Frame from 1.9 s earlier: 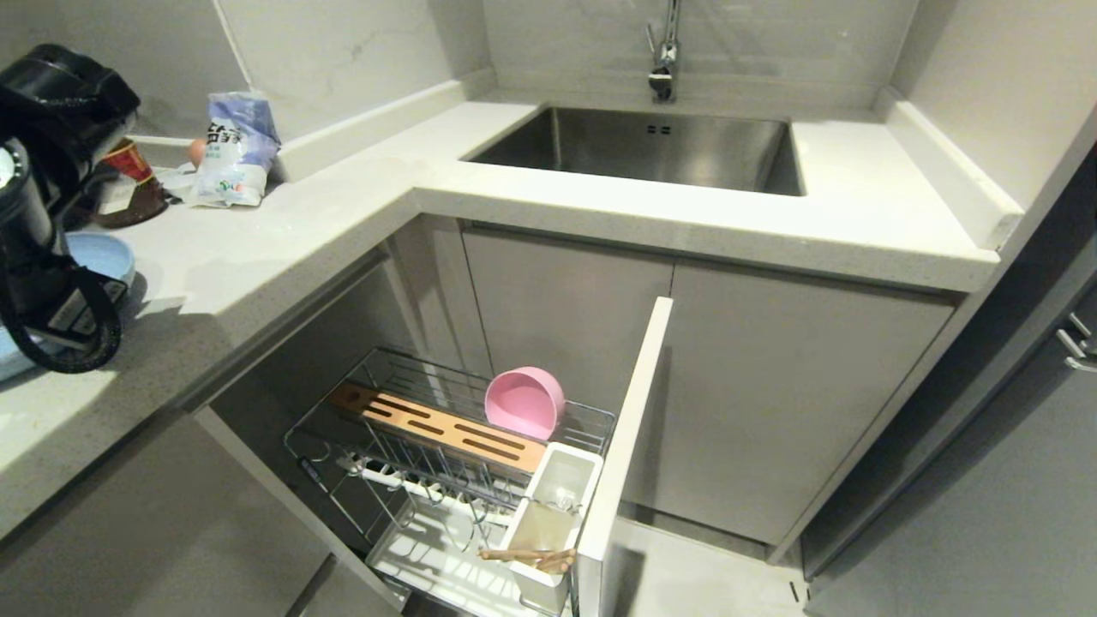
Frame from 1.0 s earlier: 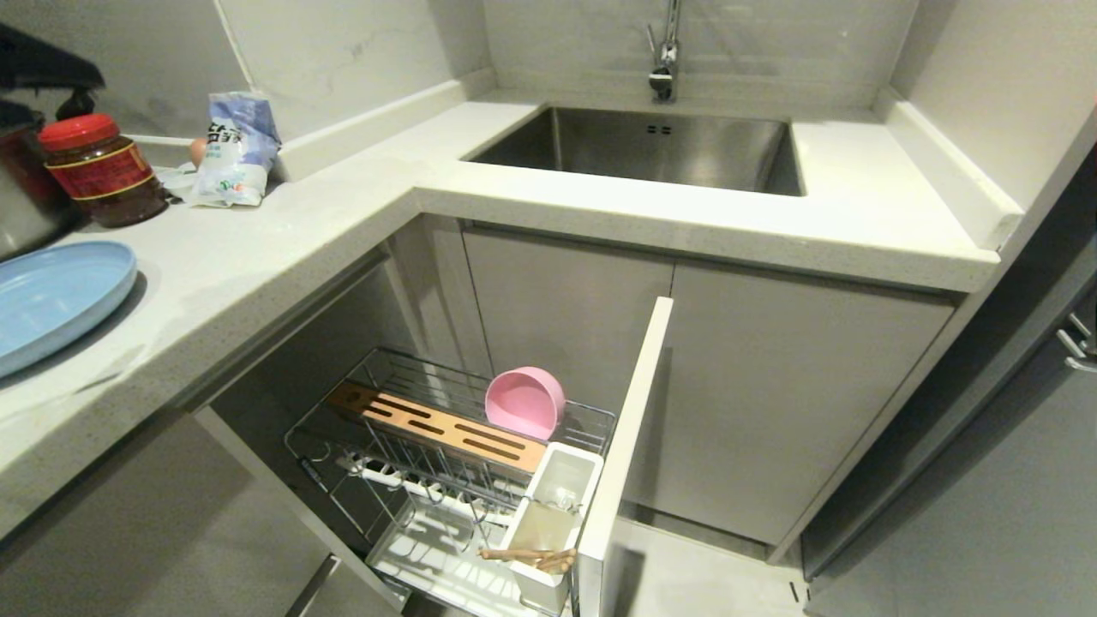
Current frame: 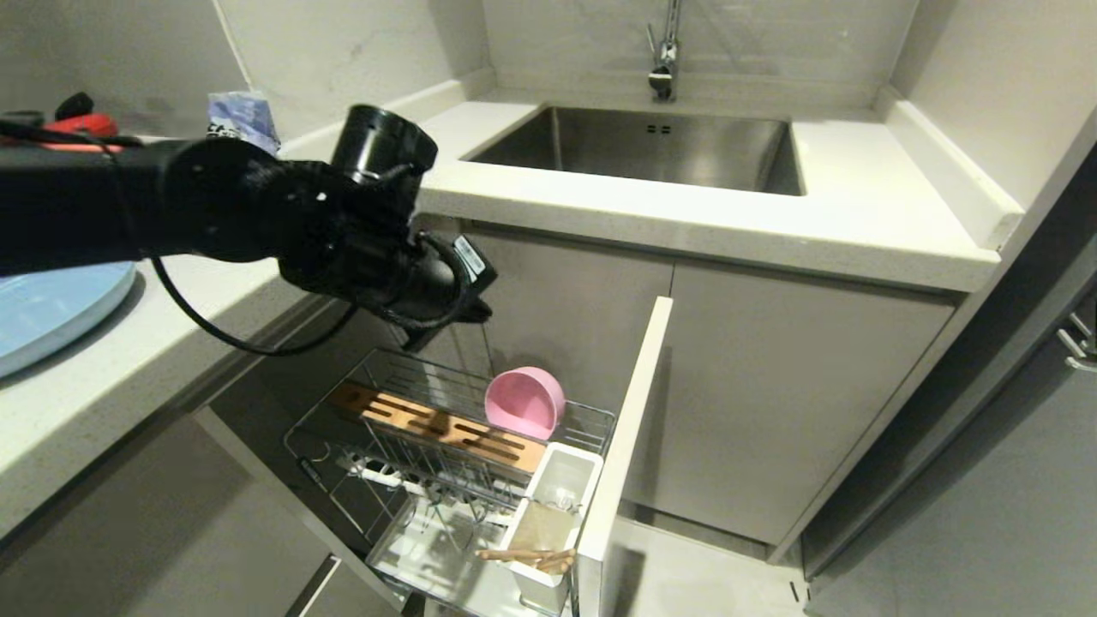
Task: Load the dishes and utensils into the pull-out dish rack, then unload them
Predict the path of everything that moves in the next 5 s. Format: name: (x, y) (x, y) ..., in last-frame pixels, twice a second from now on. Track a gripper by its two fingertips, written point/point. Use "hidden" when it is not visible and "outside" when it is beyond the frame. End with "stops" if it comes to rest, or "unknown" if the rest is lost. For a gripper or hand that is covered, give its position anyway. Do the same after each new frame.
pink bowl: (524, 403) (524, 403) (524, 403) (507, 385) (418, 290) (329, 194) hidden hidden hidden hidden (9, 303)
black robot gripper: (490, 310)/(478, 320) (526, 348)/(490, 372) (551, 378)/(508, 407) (533, 364)/(519, 375) (457, 248)/(438, 264) (382, 131)/(358, 153) outside outside outside (22, 288)/(4, 310) (38, 281)/(17, 302)

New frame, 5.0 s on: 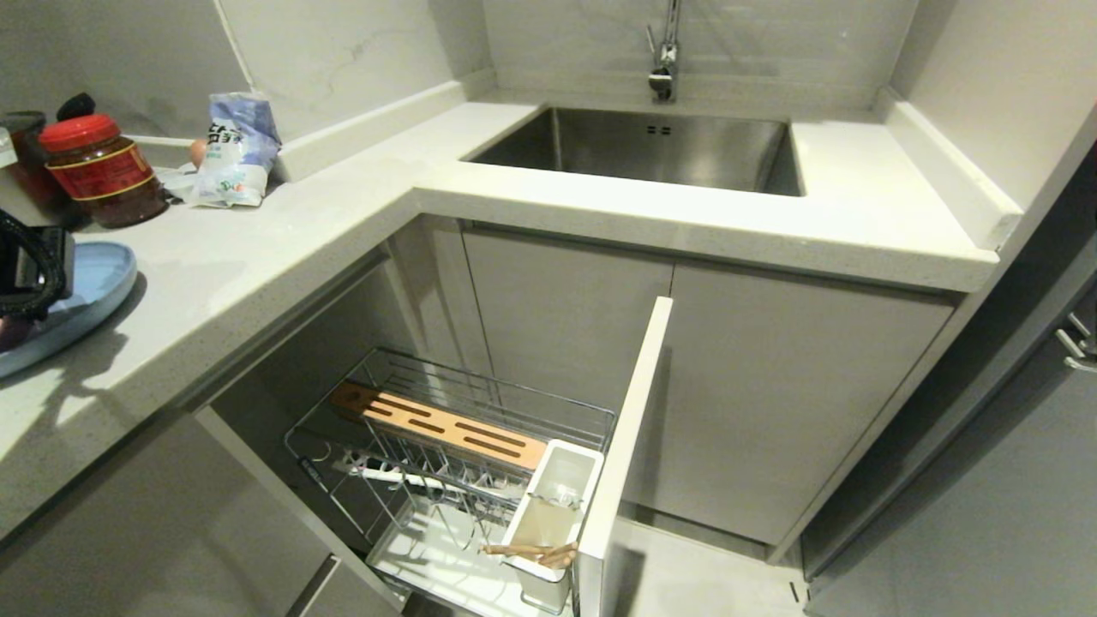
black robot gripper: (38, 281)/(17, 302) (63, 195)/(47, 214) (89, 108)/(77, 126) (125, 43)/(114, 59) (303, 282)/(261, 284) (482, 521)/(408, 508) (507, 550)/(429, 538) (521, 565)/(441, 554) (527, 575)/(460, 568) (515, 565)/(498, 564) (502, 562)/(488, 561)

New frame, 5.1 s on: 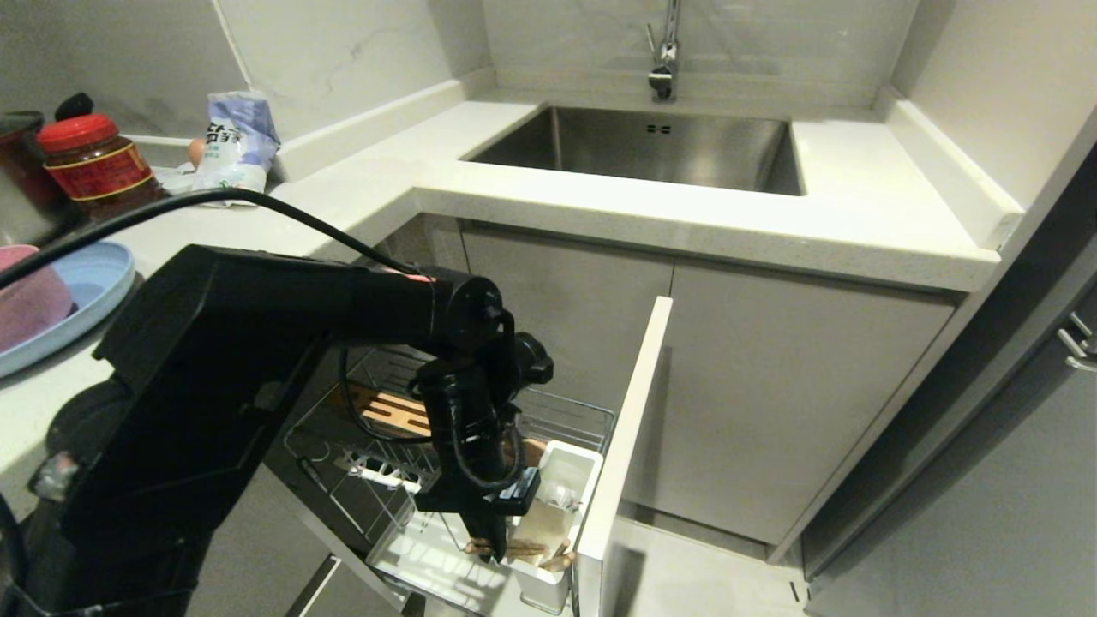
pair of wooden chopsticks: (511, 548) (467, 537) (418, 530) (347, 472) (206, 331) (51, 109) hidden hidden hidden hidden hidden
black robot gripper: (500, 562)/(487, 560) (459, 554)/(442, 553) (405, 552)/(386, 550) (337, 495)/(317, 504) (177, 360)/(168, 375) outside outside outside outside outside outside

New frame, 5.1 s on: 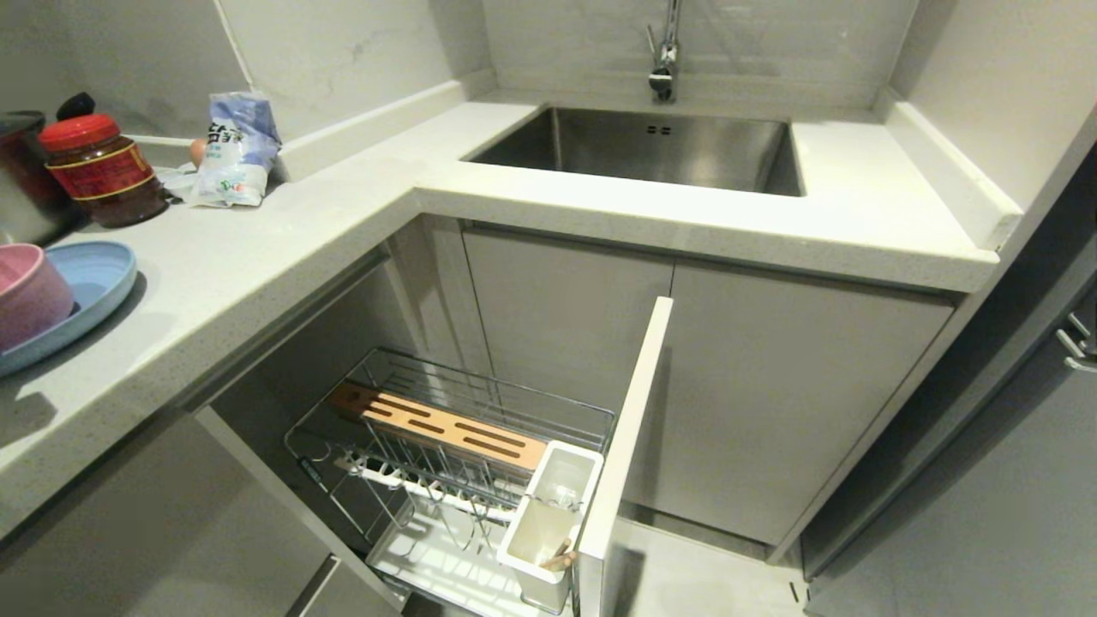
black robot gripper: outside outside outside outside outside (309, 178)/(296, 189) (453, 349)/(427, 355) (518, 438)/(494, 430) (531, 485)/(496, 468) (543, 507)/(511, 482) (558, 510)/(529, 489)

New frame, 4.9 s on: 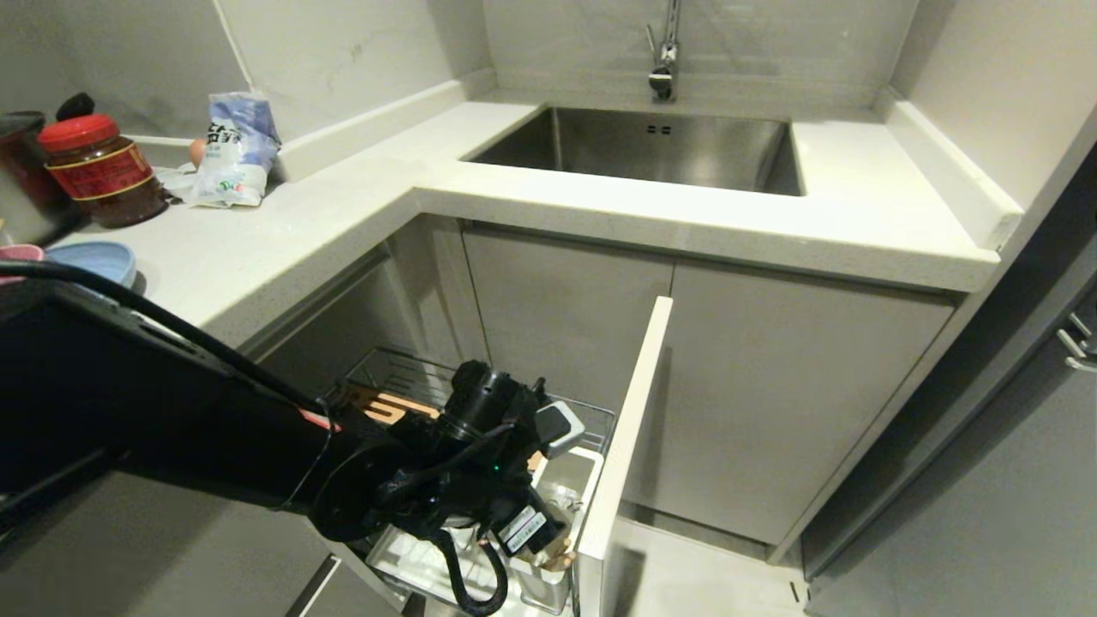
metal fork: (547, 502) (548, 501) (550, 501) (542, 476) (528, 434) (514, 393) (429, 276) (241, 141) (124, 134) hidden hidden
black robot gripper: (559, 511)/(528, 488) (554, 505)/(532, 490) (549, 499)/(536, 491) (539, 469)/(531, 468) (526, 423)/(520, 427) (513, 377)/(508, 387) (404, 248)/(398, 261) (194, 105)/(188, 121) (94, 104)/(86, 117) (98, 187)/(88, 194) (112, 216)/(101, 223)

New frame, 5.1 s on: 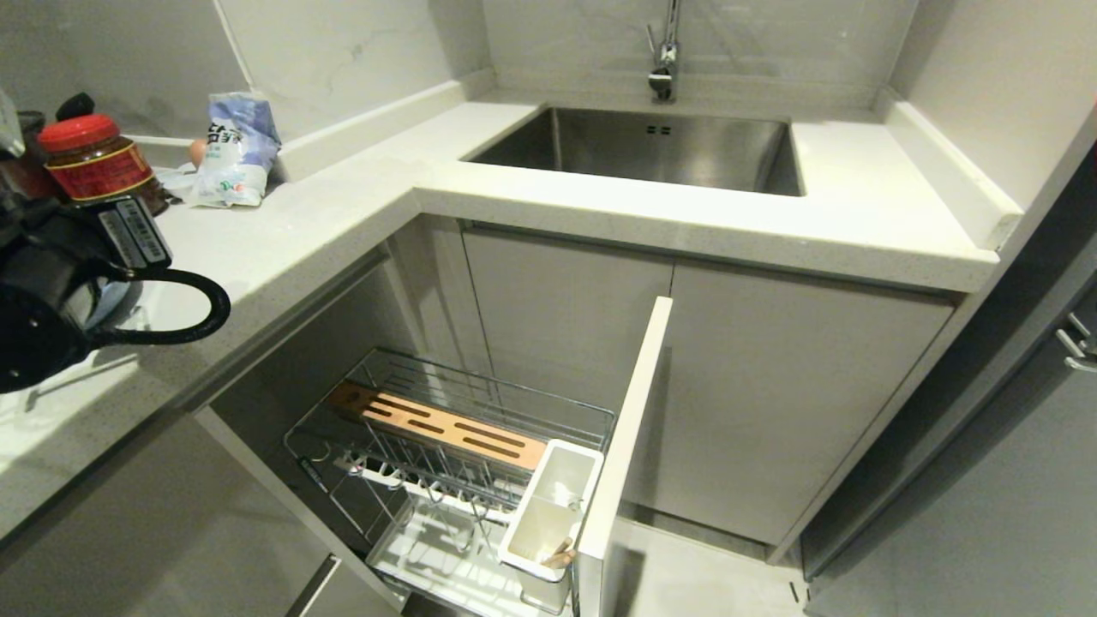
pink bowl: hidden hidden hidden hidden (15, 300) (15, 300) (17, 299) (25, 293) (33, 286) stops
black robot gripper: (117, 223)/(105, 230) (120, 225)/(103, 231) (112, 208)/(87, 212) (85, 174)/(57, 179) (51, 141)/(22, 146) outside outside outside outside outside outside

